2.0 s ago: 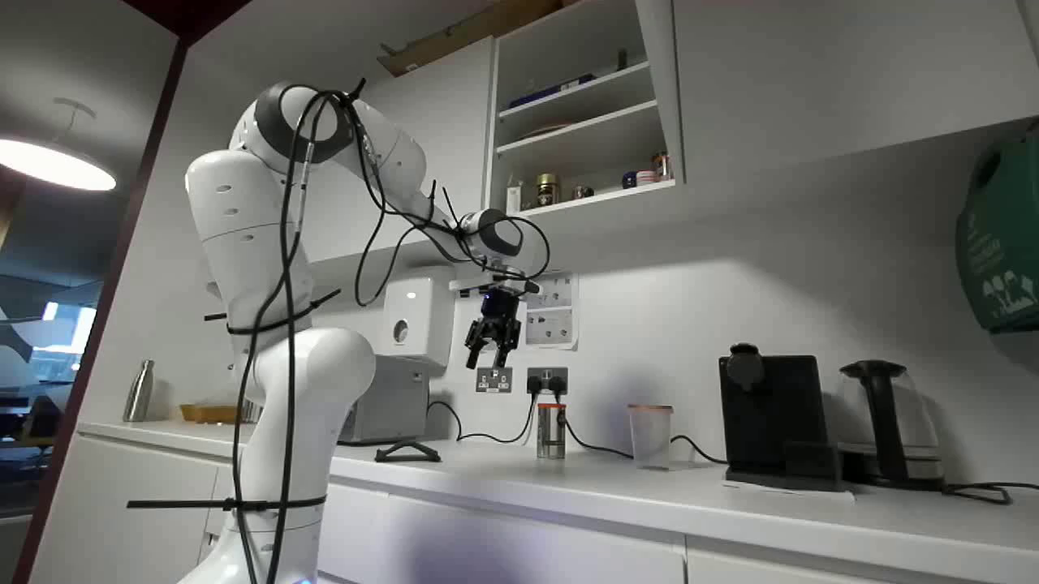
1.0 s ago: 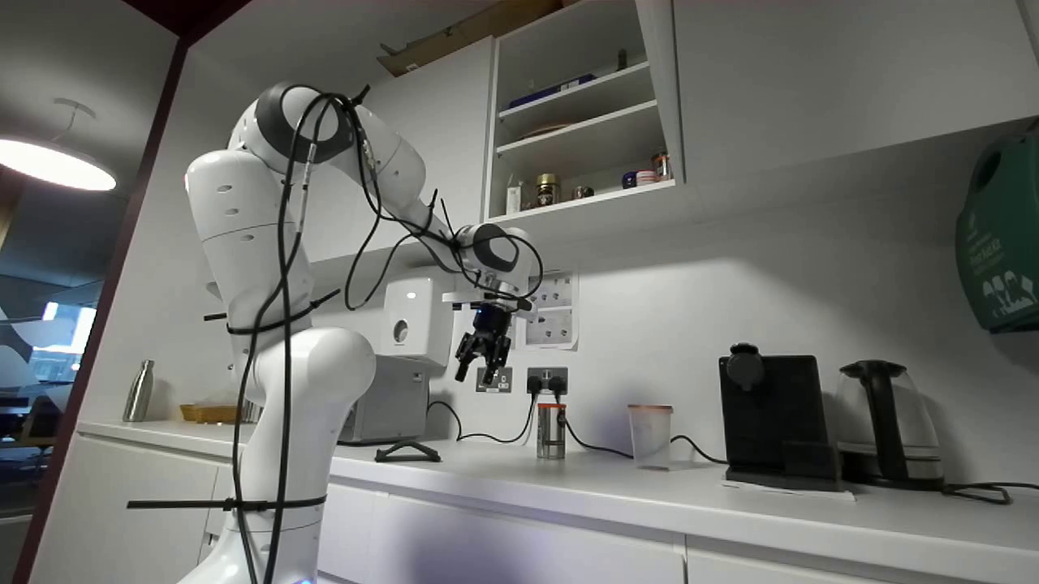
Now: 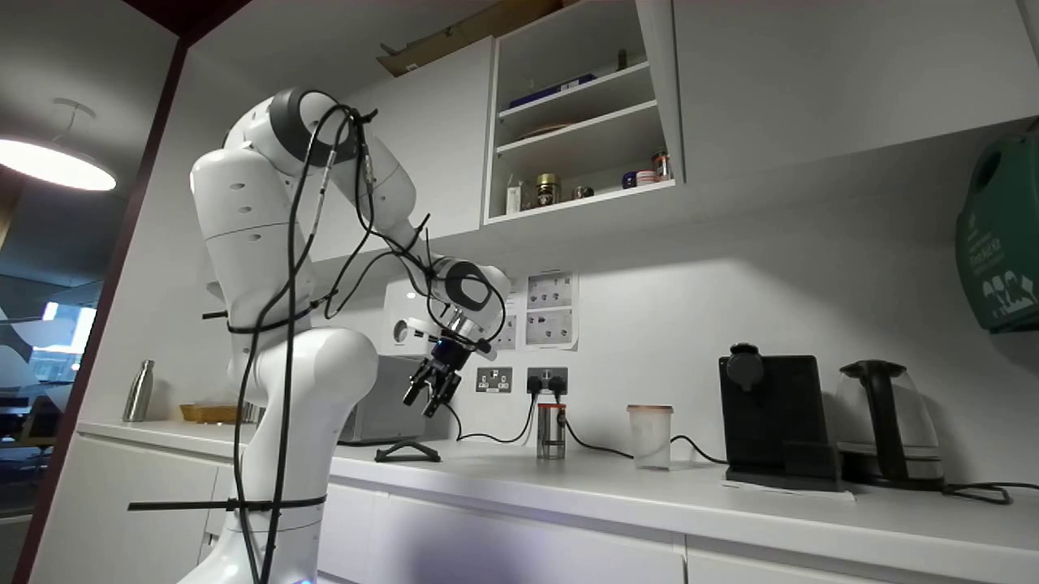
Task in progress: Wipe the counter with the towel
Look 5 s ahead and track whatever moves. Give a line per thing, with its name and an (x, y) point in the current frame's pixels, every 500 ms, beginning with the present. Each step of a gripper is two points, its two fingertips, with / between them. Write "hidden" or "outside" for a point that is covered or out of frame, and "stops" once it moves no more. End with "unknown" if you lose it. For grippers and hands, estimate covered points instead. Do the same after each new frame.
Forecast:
gripper: (426, 419)/(408, 406) (418, 427)/(404, 412) (418, 429)/(404, 413) (413, 445)/(398, 425) (420, 460)/(407, 440) (429, 459)/(419, 438) (420, 454)/(414, 432) (410, 452)/(405, 430) (406, 453)/(403, 430) (411, 452)/(408, 428) (420, 456)/(417, 433)

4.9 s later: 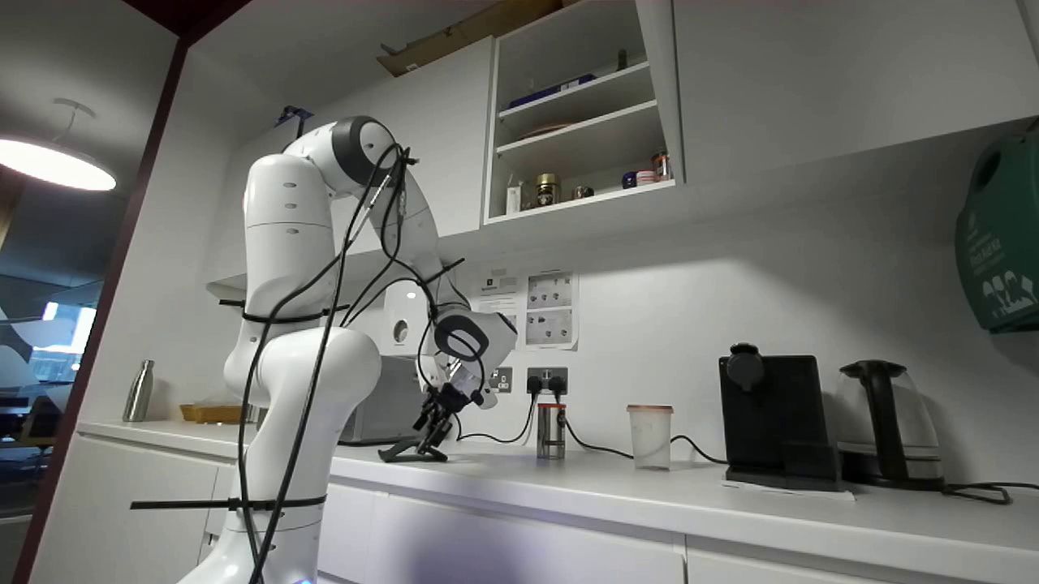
dark towel: (412, 451) (411, 453) (409, 454) (410, 456) (427, 454) (449, 456) (482, 458) (513, 459) (519, 455) (497, 454) (465, 451)
gripper: (419, 455)/(416, 432) (420, 456)/(418, 442) (417, 452)/(417, 451) (422, 462)/(422, 461) (445, 455)/(444, 455) (466, 457)/(465, 457) (493, 466)/(492, 465) (533, 461)/(533, 461) (539, 453)/(538, 453) (514, 458)/(513, 458) (481, 455)/(480, 455)

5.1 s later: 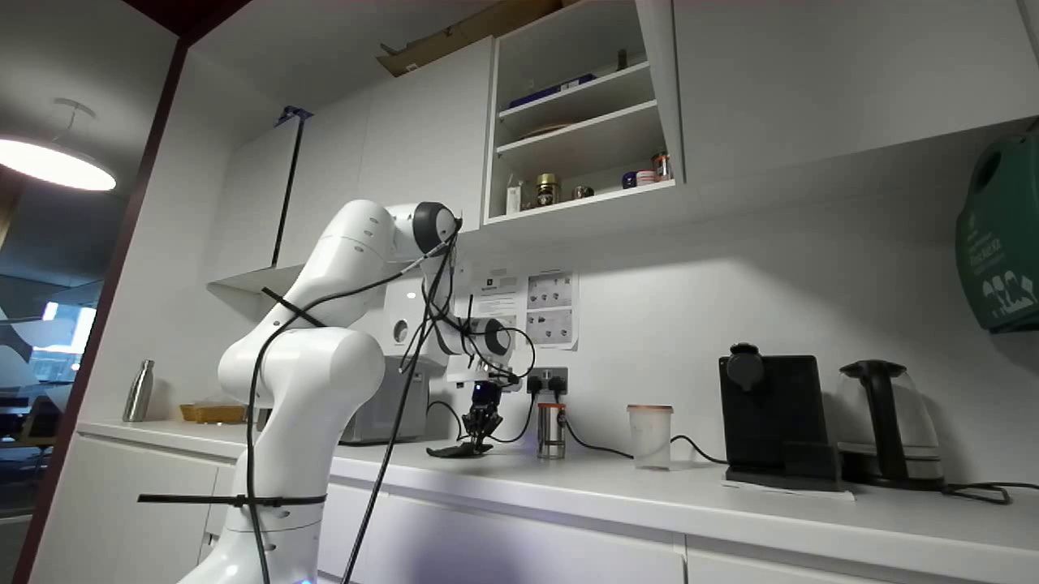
dark towel: (461, 451) (446, 448) (453, 448) (441, 446) (425, 444) (411, 444) (399, 443) (398, 447) (403, 453) (424, 459) (460, 465)
gripper: (477, 454)/(476, 454) (460, 451)/(459, 451) (468, 450)/(467, 450) (465, 449)/(464, 449) (441, 448)/(440, 448) (419, 447)/(418, 447) (415, 448)/(414, 448) (413, 452)/(412, 452) (421, 455)/(420, 455) (438, 461)/(437, 461) (477, 470)/(476, 470)

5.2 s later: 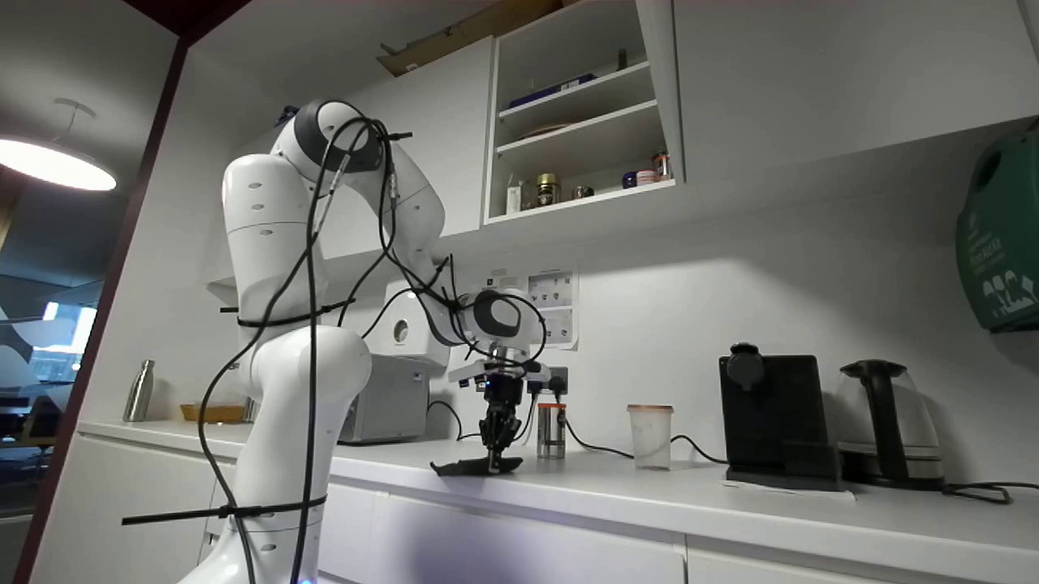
dark towel: (477, 467) (499, 464) (503, 458) (480, 454) (441, 449) (409, 446) (421, 449) (455, 455) (466, 457) (466, 457) (420, 453)
gripper: (494, 473)/(493, 473) (517, 468)/(517, 468) (524, 460)/(523, 461) (502, 459)/(501, 459) (459, 450)/(458, 450) (426, 447)/(425, 447) (436, 453)/(435, 453) (471, 459)/(470, 459) (500, 461)/(499, 461) (483, 462)/(482, 462) (437, 456)/(436, 456)

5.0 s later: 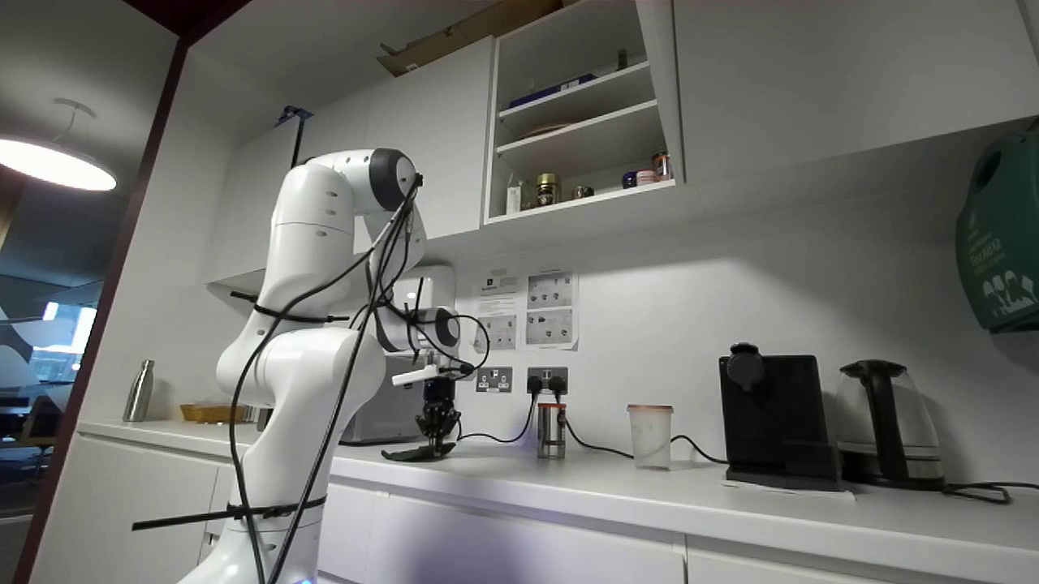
dark towel: (420, 453) (414, 451) (407, 449) (436, 453) (464, 457) (491, 460) (518, 461) (541, 457) (532, 456) (491, 454) (425, 446)
gripper: (437, 456)/(436, 456) (408, 448)/(407, 448) (424, 454)/(423, 454) (465, 460)/(464, 460) (496, 465)/(494, 465) (505, 459)/(504, 459) (535, 467)/(534, 467) (559, 461)/(558, 461) (564, 455)/(563, 455) (513, 461)/(512, 461) (437, 448)/(436, 448)

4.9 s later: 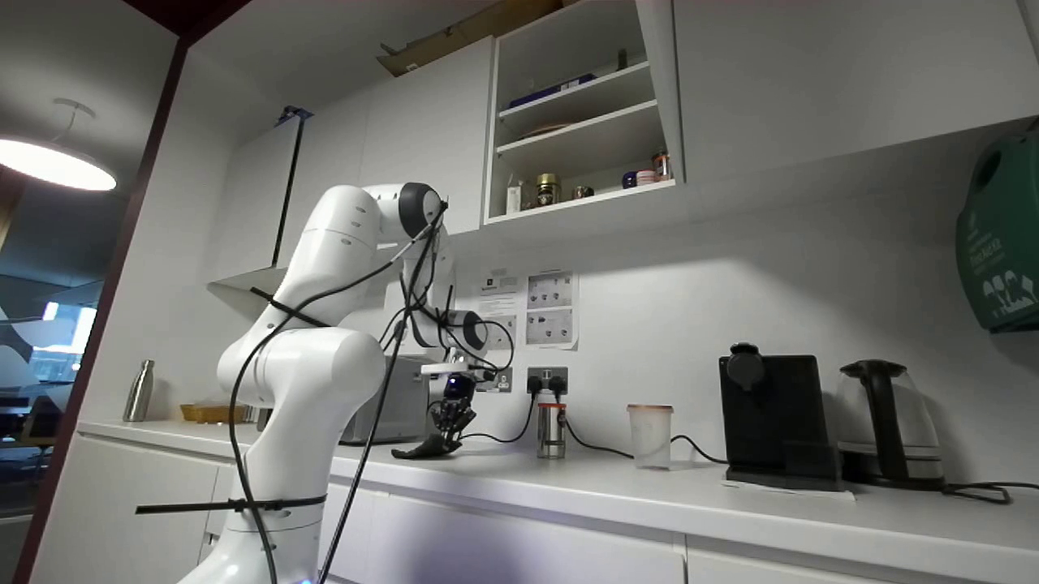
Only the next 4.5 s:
dark towel: (427, 448) (415, 438) (403, 428) (392, 420) (402, 436) (410, 448) (417, 453) stops
gripper: (445, 450)/(444, 450) (428, 435)/(426, 435) (412, 421)/(410, 421) (404, 412)/(403, 411) (415, 433)/(414, 433) (427, 449)/(426, 448) (443, 458)/(431, 450) (470, 448)/(442, 450) (470, 430)/(440, 429) (472, 419)/(441, 418)

